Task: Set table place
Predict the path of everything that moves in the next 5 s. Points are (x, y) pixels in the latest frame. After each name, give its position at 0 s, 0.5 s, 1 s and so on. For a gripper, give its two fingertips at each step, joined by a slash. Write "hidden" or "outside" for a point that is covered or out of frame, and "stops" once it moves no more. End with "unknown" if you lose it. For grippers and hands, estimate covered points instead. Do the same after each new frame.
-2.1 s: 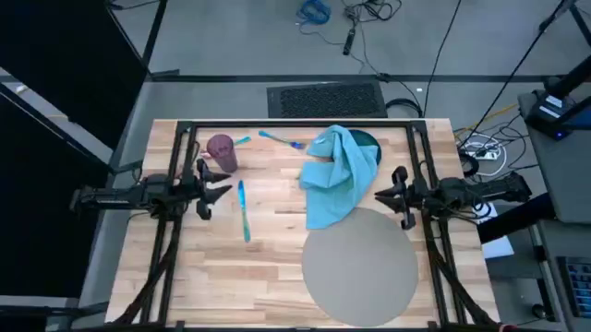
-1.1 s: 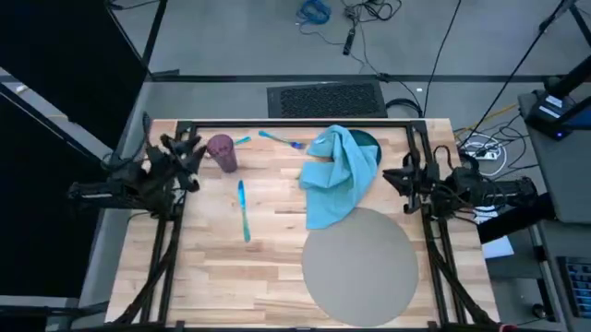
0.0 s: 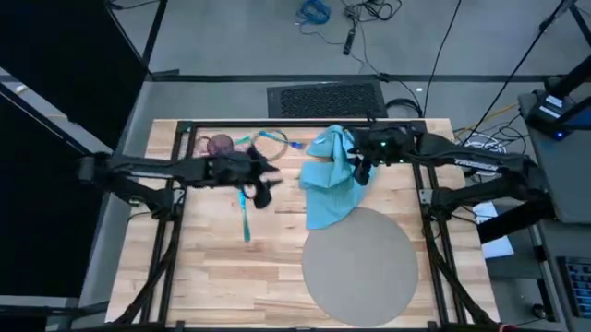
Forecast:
round gray placemat: (360, 267) (360, 267) (360, 267) (359, 267) (346, 267) (317, 263) (309, 257) stops
left gripper: (280, 170)/(283, 181) (307, 230)/(306, 243) (319, 250)/(319, 258) (313, 254)/(313, 258) (301, 255)/(301, 259) (273, 251)/(273, 255) (266, 240)/(266, 246) (272, 223)/(272, 232) (281, 189)/(281, 197) (285, 182)/(285, 186) (309, 178)/(312, 186)
right gripper: (347, 150)/(348, 153) (350, 180)/(351, 183) (351, 187)/(352, 190) (349, 185)/(350, 188) (348, 180)/(349, 183) (349, 180)/(350, 183) (346, 185)/(347, 187) (338, 194)/(339, 197) (324, 203)/(325, 206) (339, 186)/(339, 190) (343, 153)/(343, 158)

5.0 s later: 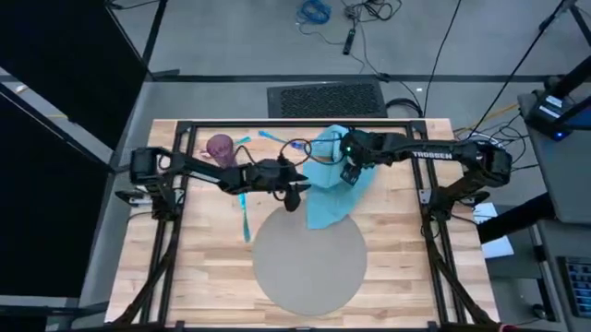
light blue cloth: (337, 176) (337, 176) (337, 176) (336, 175) (329, 178) (321, 181) (312, 184) (305, 183) stops
left gripper: (309, 178)/(312, 186) (314, 178)/(318, 186) (309, 181)/(310, 186) (310, 177)/(311, 180) (300, 172)/(301, 175) (286, 167)/(287, 170) (272, 162)/(272, 165) (273, 165)/(274, 168) (276, 168)/(277, 171) stops
right gripper: (343, 153)/(343, 158) (344, 150)/(344, 155) (344, 151)/(344, 156) (344, 152)/(344, 157) (346, 145)/(346, 150) (350, 137)/(350, 143) (354, 128)/(354, 135) (341, 148)/(342, 157) (310, 199)/(312, 209) (297, 218)/(300, 228) (298, 222)/(300, 229)

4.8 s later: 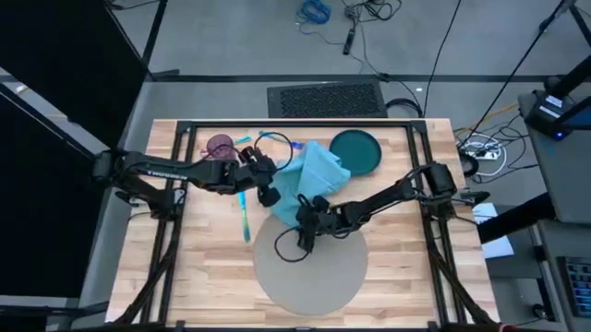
left gripper: (276, 169)/(277, 172) (276, 169)/(277, 172) (279, 171)/(280, 173) (266, 160)/(267, 164) (271, 168)/(274, 177) (284, 184)/(288, 194) (298, 200)/(301, 211) (310, 213)/(313, 224) (312, 213)/(318, 223) stops
right gripper: (297, 221)/(300, 231) (299, 223)/(300, 226) (318, 185)/(319, 188) (328, 146)/(329, 149) (331, 143)/(332, 145) (334, 141)/(335, 144) (337, 140)/(338, 143) stops

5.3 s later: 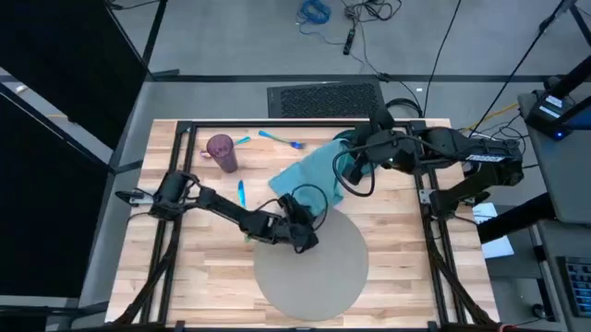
light blue cloth: (311, 183) (312, 184) (318, 186) (304, 184) (291, 187) (288, 172) (290, 164) (297, 195) (300, 228) (299, 245) (298, 248)
left gripper: (307, 207)/(316, 219) (309, 215)/(311, 218) (282, 200)/(284, 203) (247, 183)/(248, 186) (229, 172)/(230, 175) (233, 156)/(233, 159) (245, 162)/(245, 164) (251, 218)/(251, 221) (255, 269)/(254, 272) (260, 296)/(259, 300) (263, 301)/(260, 308)
right gripper: (340, 140)/(341, 143) (340, 140)/(341, 143) (339, 134)/(340, 136) (351, 145)/(351, 148) (350, 139)/(350, 142) (344, 117)/(344, 120) (340, 123)/(340, 126) (344, 174)/(344, 176) (348, 216)/(348, 219) (348, 237)/(349, 241) (349, 235)/(351, 240)

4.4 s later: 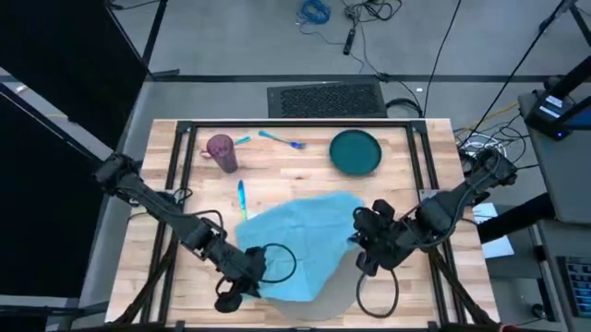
light blue cloth: (299, 244) (299, 248) (298, 251) (297, 254) (298, 254) (298, 255) (298, 255) (298, 255) (295, 248) (289, 235) (289, 235)
left gripper: (260, 295)/(259, 298) (263, 300)/(260, 306) (266, 306)/(261, 314) (273, 296)/(267, 307) (296, 227)/(293, 236) (303, 209)/(300, 216) (305, 204)/(303, 209) (307, 199)/(306, 202) (300, 190)/(299, 193) (291, 177)/(290, 181) (292, 172)/(290, 182)
right gripper: (348, 238)/(348, 241) (349, 236)/(350, 240) (350, 233)/(352, 239) (352, 235)/(355, 243) (360, 254)/(363, 261) (360, 253)/(363, 261) (358, 248)/(362, 256) (356, 243)/(360, 251) (356, 243)/(360, 250) (354, 238)/(358, 245) (345, 224)/(349, 231)

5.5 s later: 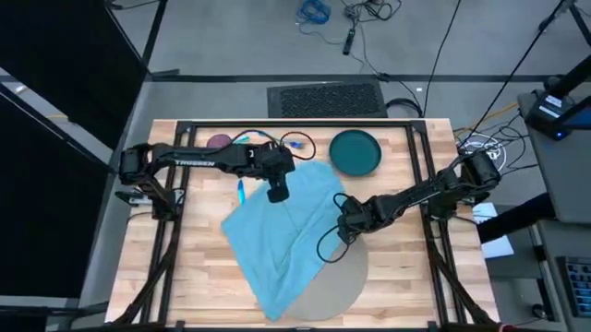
left gripper: (288, 167)/(286, 178) (291, 167)/(290, 178) (307, 169)/(307, 180) (319, 154)/(318, 165) (322, 157)/(320, 169) (323, 154)/(321, 165) (323, 154)/(321, 165) (322, 160)/(319, 171) (320, 165)/(318, 176) stops
right gripper: (340, 226)/(342, 230) (347, 224)/(348, 227) (364, 231)/(365, 233) (363, 235)/(364, 238) stops

